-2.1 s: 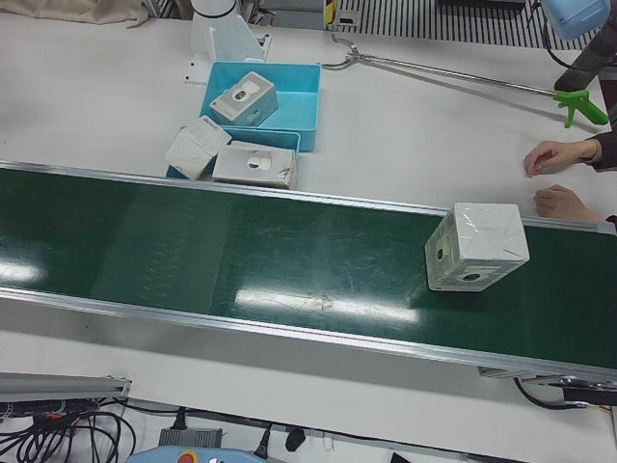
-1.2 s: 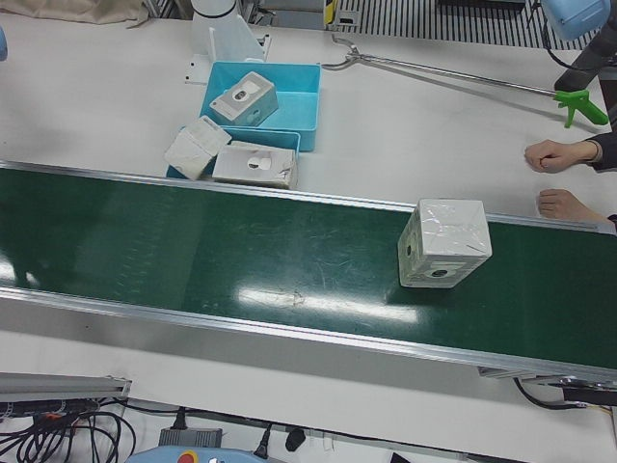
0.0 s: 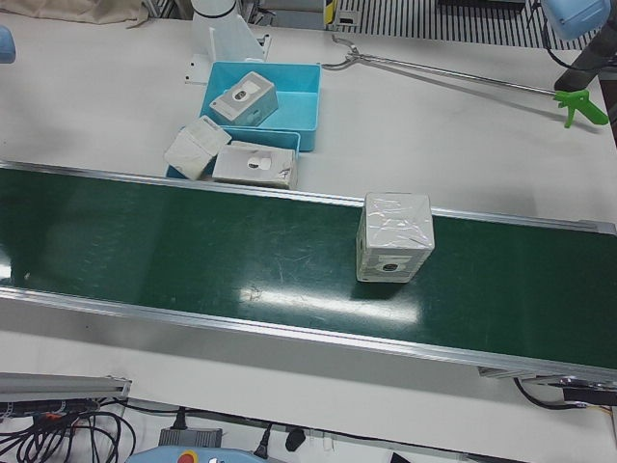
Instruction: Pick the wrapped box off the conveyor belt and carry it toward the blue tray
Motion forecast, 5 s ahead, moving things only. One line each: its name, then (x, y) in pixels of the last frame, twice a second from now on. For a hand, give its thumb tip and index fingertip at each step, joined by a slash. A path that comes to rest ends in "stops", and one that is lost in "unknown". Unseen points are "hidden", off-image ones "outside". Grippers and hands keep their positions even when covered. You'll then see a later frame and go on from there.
white plastic-wrapped box: (393, 237) (376, 235) (357, 233) (338, 231) (319, 229) (299, 227) (278, 225) (258, 223) (241, 220) (224, 218) (207, 216)

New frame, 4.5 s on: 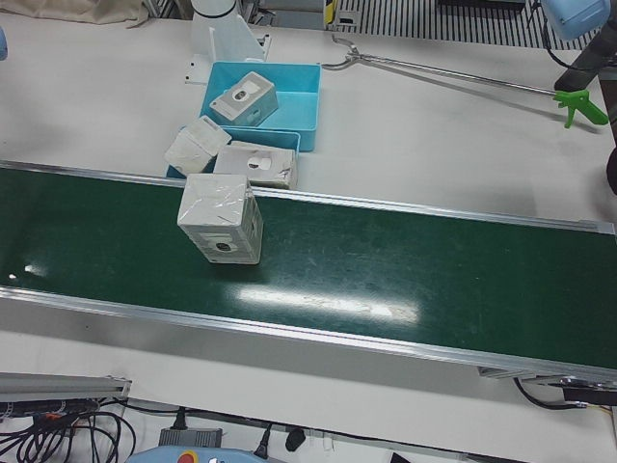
white plastic-wrapped box: (223, 218) (206, 216) (188, 214) (171, 212) (153, 211) (136, 208) (119, 206) (104, 205) (89, 203) (72, 201) (56, 199)

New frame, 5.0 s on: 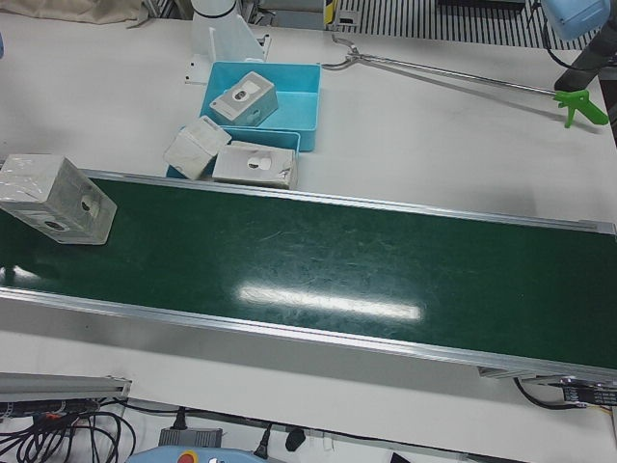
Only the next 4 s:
white plastic-wrapped box: (55, 199) (41, 197) (26, 195) (37, 172) (61, 136) (85, 99) (163, 80) (200, 78) (209, 81)
white five-fingered robot hand: outside outside (17, 147)/(9, 233) (29, 126)/(26, 208) (48, 94)/(54, 166) (67, 62)/(81, 125) (145, 49)/(163, 103) (185, 49)/(206, 96) (199, 45)/(214, 105)

